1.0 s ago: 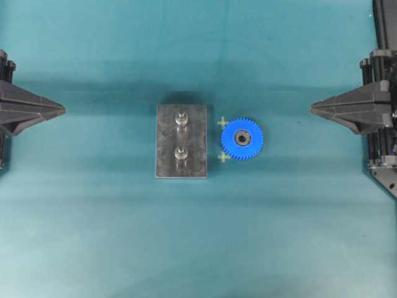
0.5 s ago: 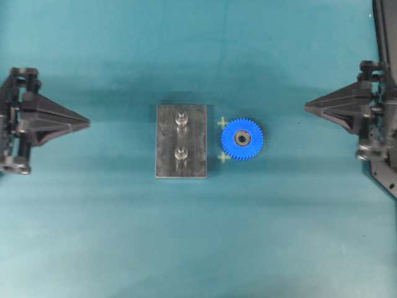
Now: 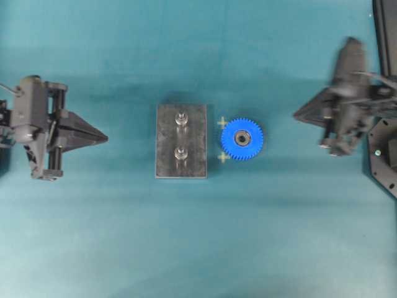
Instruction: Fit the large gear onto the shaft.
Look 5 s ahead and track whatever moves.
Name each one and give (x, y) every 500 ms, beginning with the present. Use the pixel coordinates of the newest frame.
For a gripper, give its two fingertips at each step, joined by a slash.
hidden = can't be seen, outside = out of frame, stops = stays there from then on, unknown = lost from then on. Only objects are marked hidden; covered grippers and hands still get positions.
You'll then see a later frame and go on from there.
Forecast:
large blue gear: (243, 139) (243, 139) (243, 139) (243, 139) (243, 139) (235, 135) (201, 115) (184, 111) (181, 111) stops
robot's left gripper: (111, 139)/(111, 141) (116, 142)/(116, 144) (116, 143)/(116, 144) (116, 144)/(116, 146) stops
robot's right gripper: (295, 118)/(296, 117) (261, 118)/(263, 111) (246, 142)/(256, 108) (241, 144)/(251, 111) (237, 143)/(246, 112) (239, 134)/(244, 117) (204, 111)/(210, 94) (181, 106)/(188, 88) (179, 106)/(186, 89) (179, 110)/(186, 92) (179, 110)/(186, 92)

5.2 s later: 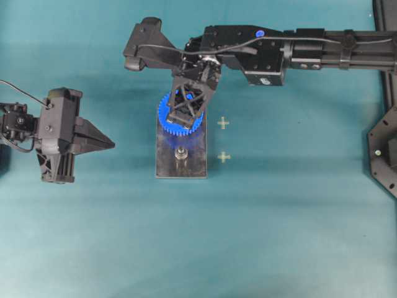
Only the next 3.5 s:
robot's left gripper: (118, 146)/(118, 148) (118, 146)/(118, 148) (118, 146)/(118, 148) (117, 146)/(117, 148) (117, 146)/(117, 148) (118, 146)/(118, 147) (120, 146)/(120, 147) (126, 145)/(126, 147)
robot's right gripper: (179, 110)/(186, 93) (181, 119)/(193, 90) (177, 120)/(188, 91) (167, 128)/(177, 99) (168, 128)/(177, 98) (182, 116)/(192, 84) (229, 126)/(237, 93) (258, 150)/(261, 116)

